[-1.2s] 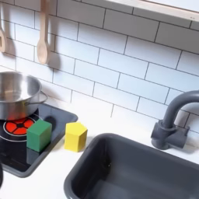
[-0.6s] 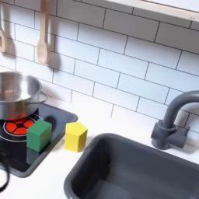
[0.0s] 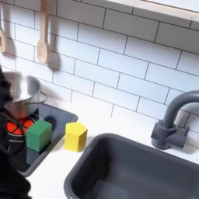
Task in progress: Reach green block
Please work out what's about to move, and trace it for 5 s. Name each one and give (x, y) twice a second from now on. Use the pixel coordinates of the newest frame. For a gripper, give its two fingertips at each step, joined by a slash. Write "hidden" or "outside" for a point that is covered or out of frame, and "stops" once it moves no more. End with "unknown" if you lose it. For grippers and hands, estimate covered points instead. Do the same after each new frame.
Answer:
gripper: outside outside/(15, 179) outside/(23, 154) (1, 125)/(33, 134) (12, 115)/(42, 124) (11, 109)/(39, 117) (15, 111)/(42, 119) (17, 115)/(43, 123) (18, 118)/(44, 125) (21, 123)/(46, 130) (20, 126)/(44, 134)

